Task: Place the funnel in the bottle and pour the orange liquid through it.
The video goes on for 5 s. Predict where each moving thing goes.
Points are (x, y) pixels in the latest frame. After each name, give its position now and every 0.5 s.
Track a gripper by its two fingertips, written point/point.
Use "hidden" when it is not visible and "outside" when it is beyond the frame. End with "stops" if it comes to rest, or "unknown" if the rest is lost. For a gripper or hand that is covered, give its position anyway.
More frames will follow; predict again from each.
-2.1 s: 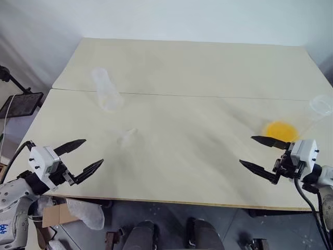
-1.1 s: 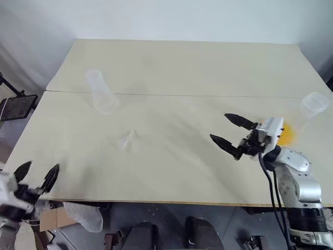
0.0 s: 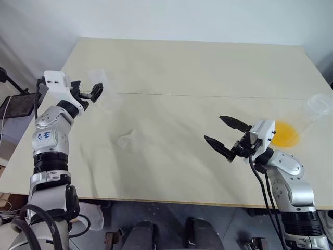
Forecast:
translucent plastic conical bottle: (107, 92) (107, 91) (115, 88) (142, 89) (201, 123) (201, 127) stops
left gripper: (80, 81)/(102, 83) (95, 80)/(116, 83) (103, 71)/(124, 75) (136, 71)/(150, 79) (205, 106)/(214, 121) (208, 110)/(214, 127) (184, 100)/(192, 123) (117, 100)/(129, 122) (81, 150)/(97, 165) (98, 144)/(116, 155) (120, 135)/(134, 141)
right gripper: (219, 116)/(204, 136) (218, 114)/(202, 134) (221, 114)/(204, 134) (235, 118)/(216, 137) (270, 131)/(243, 149) (271, 134)/(243, 152) (267, 135)/(244, 156) (240, 134)/(226, 160) (216, 136)/(210, 166) (218, 137)/(212, 166) (222, 138)/(215, 166)

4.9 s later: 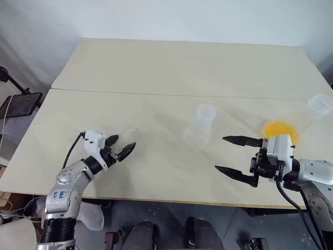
small clear funnel: (126, 140) (127, 136) (156, 95) (205, 88) (208, 104) (209, 106) stops
left gripper: (119, 135)/(136, 142) (126, 134)/(128, 135) (158, 93)/(159, 96) (201, 88)/(203, 93) (204, 101)/(204, 105) (206, 103)/(206, 106) (213, 95)/(204, 120) (150, 90)/(155, 115) (137, 126)/(146, 147) (152, 127)/(161, 150) (153, 127)/(163, 151)
right gripper: (222, 138)/(215, 166) (224, 139)/(214, 166) (254, 138)/(235, 159) (288, 147)/(258, 160) (296, 156)/(263, 167) (290, 148)/(258, 160) (286, 148)/(254, 160) (297, 136)/(265, 145) (332, 138)/(304, 140) (332, 172)/(326, 170) (332, 119)/(309, 117)

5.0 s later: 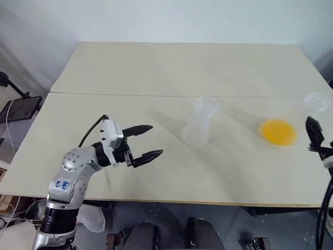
large clear glass flask: (296, 122) (296, 122) (296, 121) (295, 120) (292, 118) (278, 107) (263, 98) (263, 88) (262, 79) (263, 72) (262, 69)
left gripper: (153, 127)/(163, 151) (153, 124)/(164, 148) (154, 124)/(164, 148) (154, 124)/(165, 148) (155, 123)/(165, 148) (156, 122)/(167, 148) (157, 122)/(168, 147) (158, 121)/(169, 146) stops
right gripper: (332, 119)/(309, 117) (330, 116)/(299, 111) (327, 111)/(298, 107) (323, 106)/(296, 102) (320, 104)/(296, 99) (296, 88)/(271, 92) (261, 77)/(240, 96) (249, 74)/(235, 96) (237, 71)/(229, 97) (234, 68)/(228, 94) (232, 68)/(227, 94)

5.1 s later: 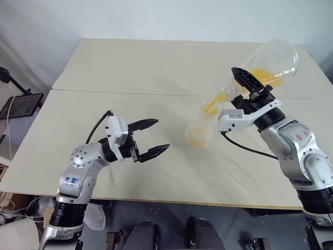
large clear glass flask: (262, 69) (261, 68) (262, 67) (263, 66) (263, 65) (264, 65) (264, 64) (261, 69) (257, 73) (279, 91) (292, 117)
right gripper: (232, 68)/(226, 94) (231, 68)/(226, 94) (230, 67)/(226, 93) (230, 67)/(226, 93) (231, 67)/(227, 93) (231, 67)/(227, 93) (231, 68)/(227, 92) (230, 71)/(226, 96) (229, 73)/(223, 98) (291, 61)/(263, 77) (316, 102)/(292, 98)

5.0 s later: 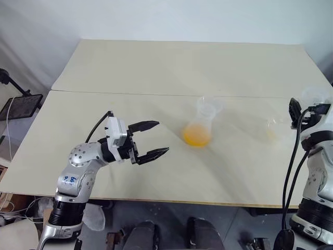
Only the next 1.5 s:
large clear glass flask: (292, 117) (297, 124) (300, 126) (300, 126)
left gripper: (160, 122)/(170, 148) (159, 122)/(168, 147) (151, 122)/(160, 145) (138, 130)/(147, 152)
right gripper: (316, 102)/(292, 98) (323, 107)/(301, 103) (322, 107)/(312, 106) (279, 139)/(260, 162)

